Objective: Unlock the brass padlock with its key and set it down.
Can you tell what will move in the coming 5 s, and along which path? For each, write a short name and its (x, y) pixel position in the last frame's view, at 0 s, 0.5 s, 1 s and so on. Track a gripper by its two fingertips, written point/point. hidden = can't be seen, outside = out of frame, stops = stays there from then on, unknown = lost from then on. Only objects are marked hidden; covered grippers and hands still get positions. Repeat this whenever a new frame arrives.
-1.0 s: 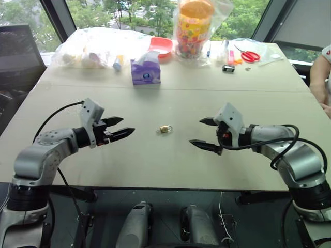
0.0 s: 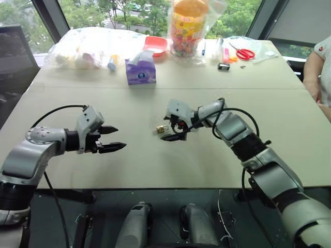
brass padlock: (162, 129) (159, 129) (163, 118) (158, 99) (158, 100) (161, 102) (159, 102) stops
small silver key: (155, 132) (152, 131) (155, 118) (148, 99) (149, 99) (152, 102) (151, 102) (149, 101) hidden hidden hidden
left gripper: (118, 130)/(127, 145) (122, 131)/(131, 145) (126, 113)/(137, 121) (143, 99)/(146, 101) (149, 99)/(151, 100) (153, 101)/(155, 102) (150, 101)/(153, 105) (153, 96)/(156, 101) (156, 98)/(158, 100) (153, 95)/(155, 97) (155, 95)/(157, 96)
right gripper: (163, 119)/(160, 138) (157, 125)/(156, 133) (159, 115)/(159, 120) (156, 94)/(155, 103) (157, 95)/(155, 104) (159, 97)/(158, 106) (157, 97)/(156, 106) (156, 97)/(155, 106) (157, 97)/(156, 106) (173, 81)/(162, 105) (178, 78)/(164, 99)

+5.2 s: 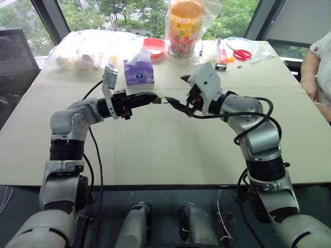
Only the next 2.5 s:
brass padlock: (160, 100) (160, 104) (161, 104) (167, 109) (174, 116) (182, 123)
left gripper: (156, 95)/(158, 96) (156, 97)/(158, 99) (157, 97)/(159, 99) (164, 103)/(165, 105) (172, 110)/(173, 112) (179, 117)/(182, 119)
right gripper: (180, 78)/(164, 97) (177, 87)/(163, 105) (182, 83)/(168, 100) (187, 94)/(175, 112) (192, 110)/(181, 129) (197, 126)/(188, 146)

